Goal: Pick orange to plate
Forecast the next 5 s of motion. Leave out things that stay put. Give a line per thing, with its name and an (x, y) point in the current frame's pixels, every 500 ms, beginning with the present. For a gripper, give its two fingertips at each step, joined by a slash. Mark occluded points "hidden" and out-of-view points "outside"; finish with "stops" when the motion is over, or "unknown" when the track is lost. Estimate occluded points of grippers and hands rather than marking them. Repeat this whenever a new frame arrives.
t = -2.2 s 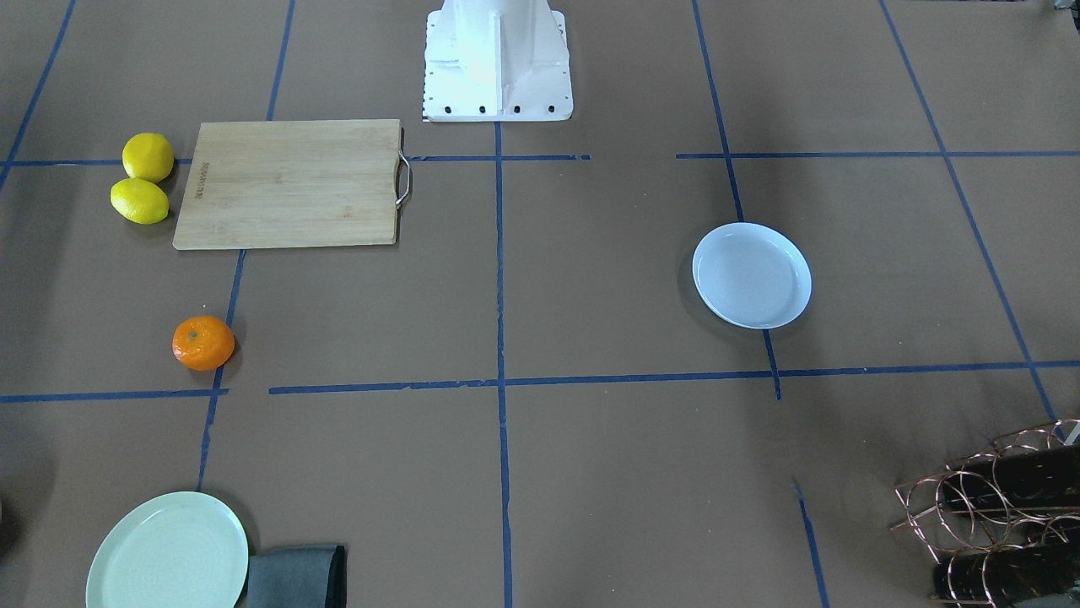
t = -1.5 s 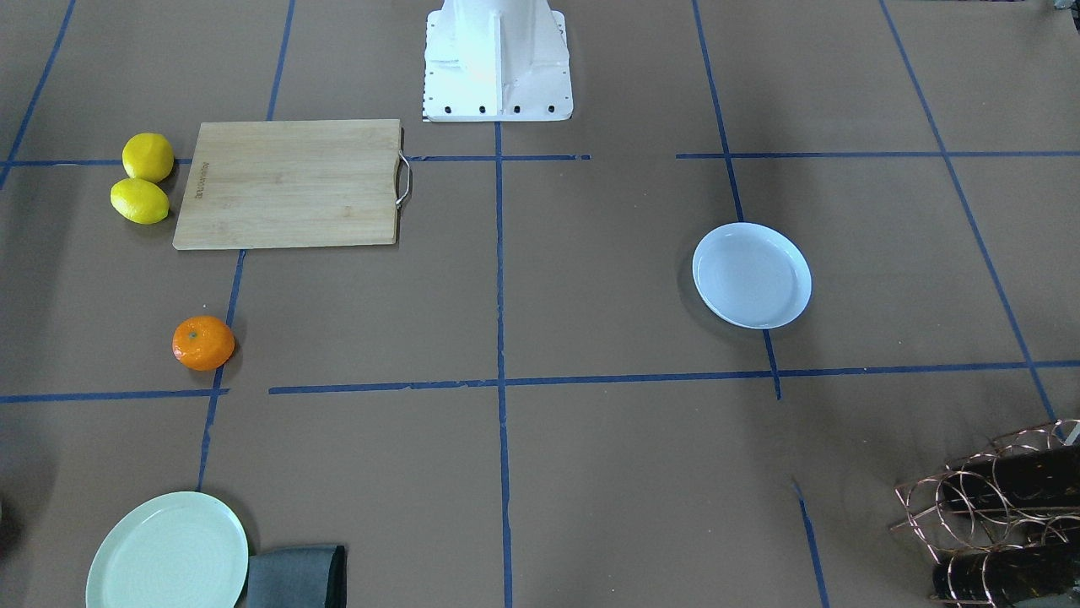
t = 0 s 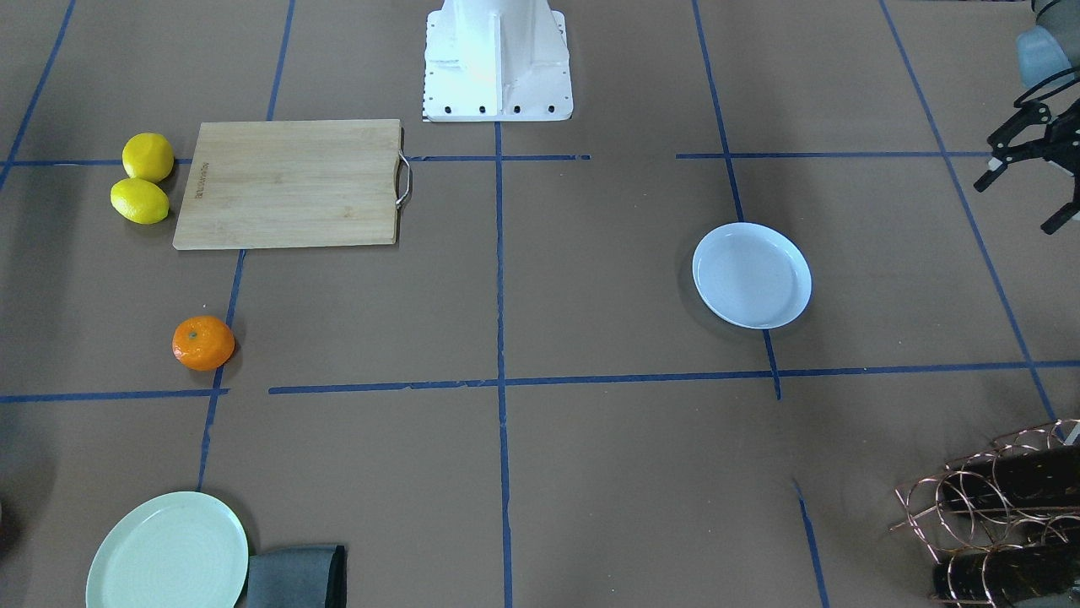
pale blue plate: (751, 275) (751, 275) (751, 275) (750, 280) (749, 286) (736, 290) (675, 292) (535, 314) (515, 320) (495, 325) (493, 327)
robot's left gripper: (1044, 231)/(981, 192) (939, 258)/(884, 235) (866, 270)/(817, 259) (845, 279)/(797, 270) (818, 298)/(791, 294) (796, 296)/(795, 296) (737, 304)/(736, 304) (595, 322)/(594, 322) (544, 321)/(542, 321) (550, 328)/(548, 328) (564, 334)/(560, 334)

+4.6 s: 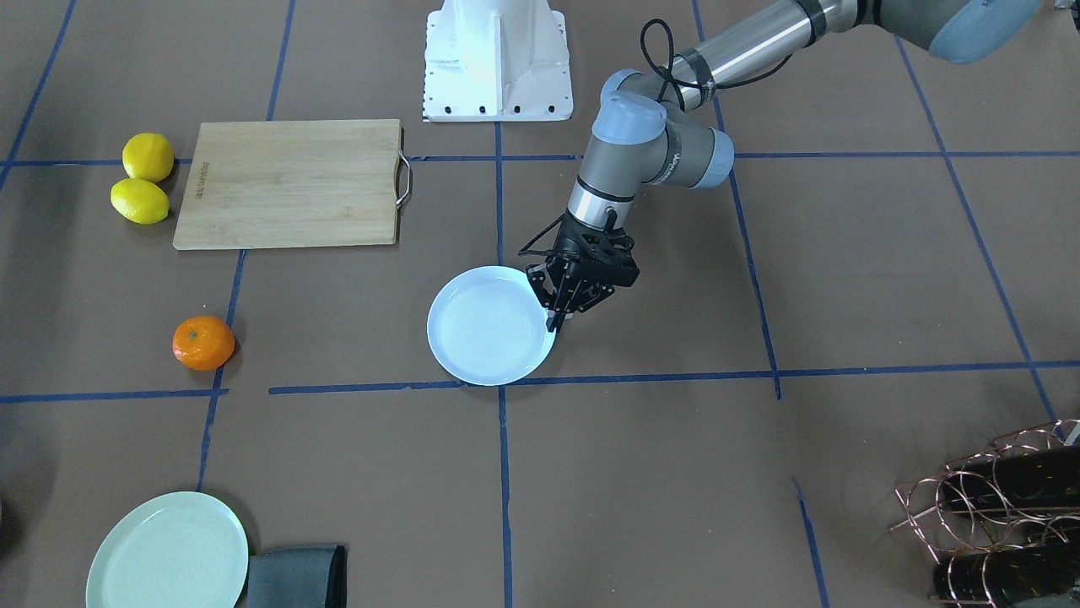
robot's left gripper: (552, 331)/(551, 330) (569, 334)/(558, 333) (624, 320)/(573, 307) (817, 313)/(743, 289) outside/(1004, 267) outside outside stops
robot's right gripper: outside outside outside outside outside outside (32, 266)/outside (208, 331)/(133, 353) (245, 347)/(173, 365) stops

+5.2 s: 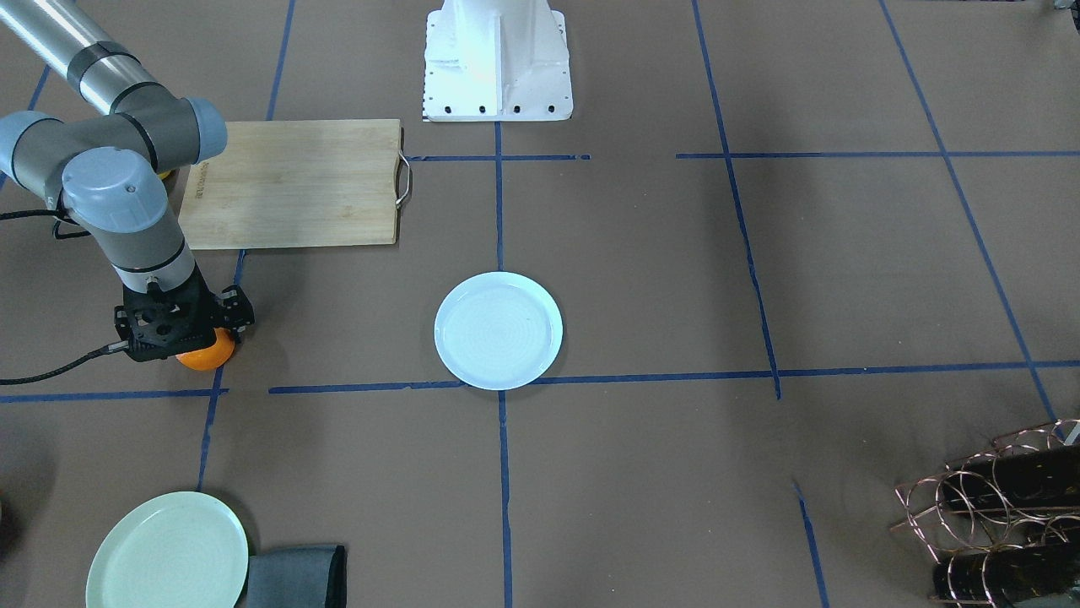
orange: (202, 343) (219, 345) (300, 340) (423, 330) (500, 324) stops
robot's right gripper: (236, 345)/(168, 359) (241, 347)/(184, 360) (332, 343)/(278, 355) (480, 332)/(429, 337) (529, 326)/(480, 327) (520, 328)/(472, 328) (526, 330)/(467, 329) (479, 361)/(409, 369) (254, 394)/(166, 420) (6, 370)/outside outside

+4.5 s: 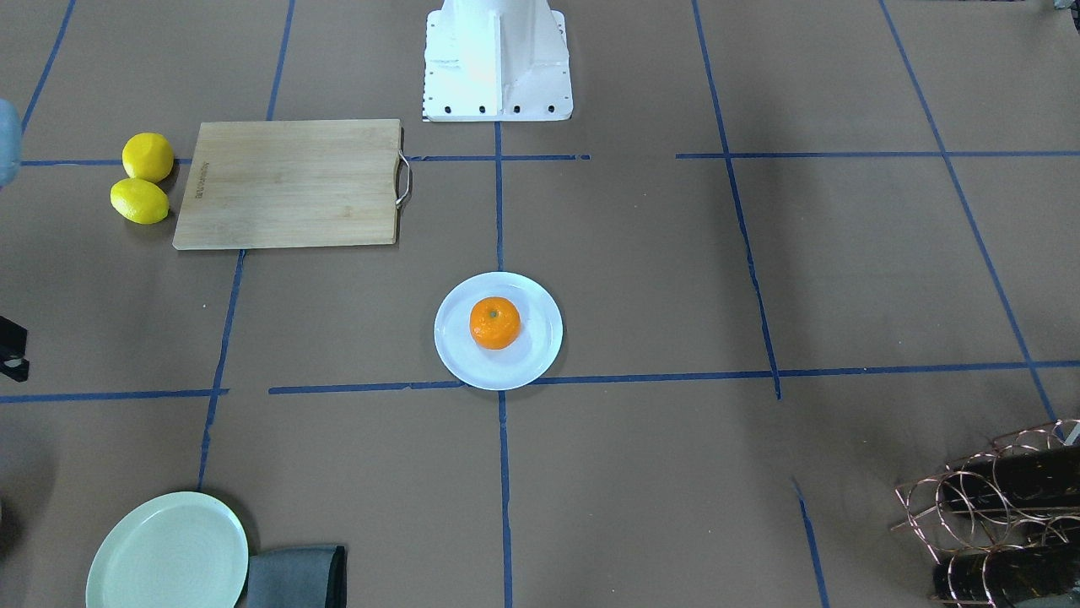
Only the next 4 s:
robot's right gripper: (18, 373)/outside outside outside outside outside stops

